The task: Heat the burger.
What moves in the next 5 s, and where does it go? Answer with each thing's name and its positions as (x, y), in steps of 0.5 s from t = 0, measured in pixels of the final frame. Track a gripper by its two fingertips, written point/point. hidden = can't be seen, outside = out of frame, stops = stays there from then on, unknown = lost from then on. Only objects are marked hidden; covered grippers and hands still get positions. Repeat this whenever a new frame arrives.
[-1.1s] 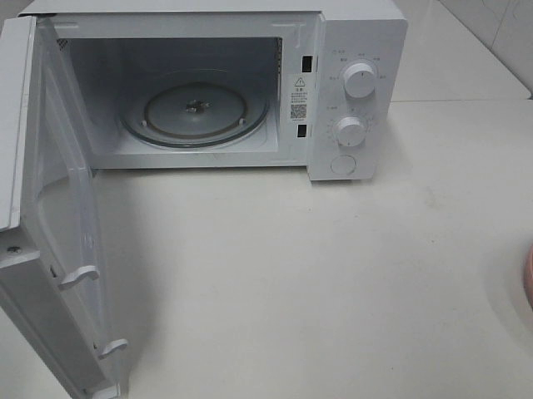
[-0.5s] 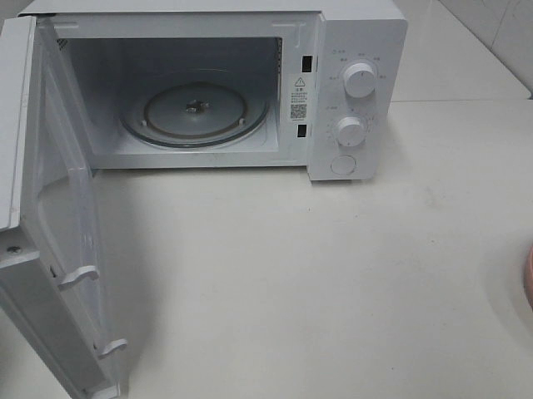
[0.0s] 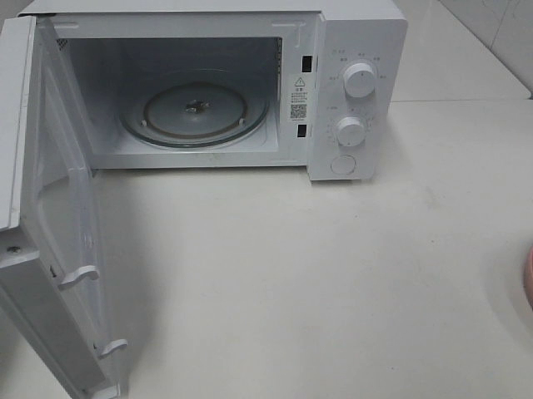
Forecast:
white microwave door: (52, 214) (78, 202) (105, 190) (155, 139) (171, 112) (173, 107) (175, 102) stops
black robot gripper: outside outside (48, 126)/(52, 162) (104, 119)/(111, 149) (164, 95)/(178, 121) (215, 77)/(236, 102) (248, 76)/(270, 103) (263, 80)/(288, 109) (253, 140)/(269, 161) (239, 214)/(242, 225) (192, 266)/(187, 271)

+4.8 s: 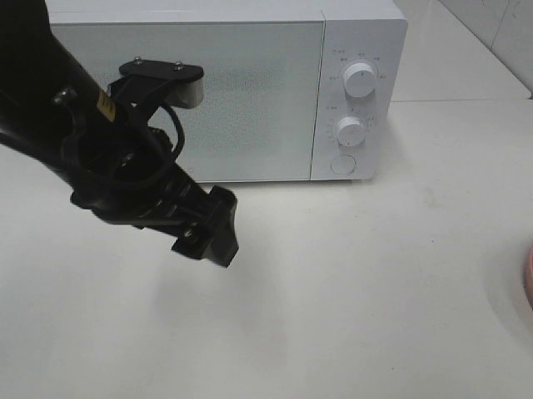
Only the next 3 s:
black robot gripper: (230, 258)/(226, 263) (136, 278)/(129, 283) outside outside outside outside outside

